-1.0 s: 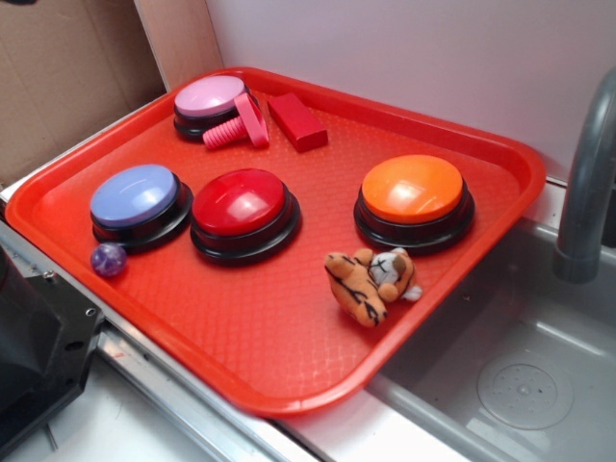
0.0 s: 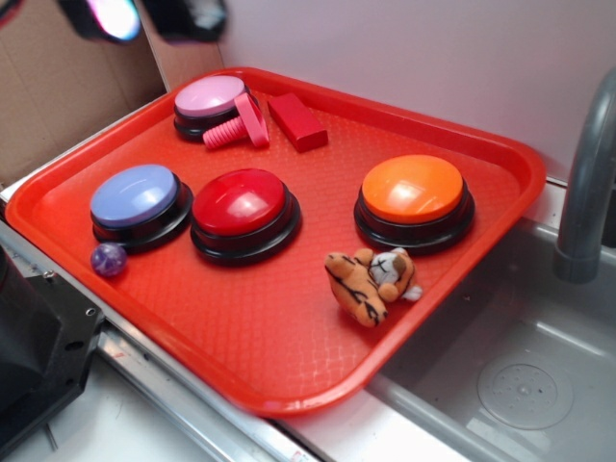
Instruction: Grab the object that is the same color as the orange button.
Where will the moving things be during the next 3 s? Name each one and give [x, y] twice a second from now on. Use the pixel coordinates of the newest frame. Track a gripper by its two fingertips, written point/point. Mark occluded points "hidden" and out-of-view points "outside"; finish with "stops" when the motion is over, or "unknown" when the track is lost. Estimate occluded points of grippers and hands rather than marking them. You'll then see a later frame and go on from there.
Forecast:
orange plush tiger: [371, 284] [371, 284] [370, 284] [368, 285] [366, 285] [279, 181] [165, 57]
robot's right gripper: [134, 50]/[202, 48] [262, 169]/[341, 166] [310, 279]/[395, 280] [334, 301]/[413, 301] [335, 298]/[383, 299] [267, 194]/[303, 199] [150, 74]/[184, 74]

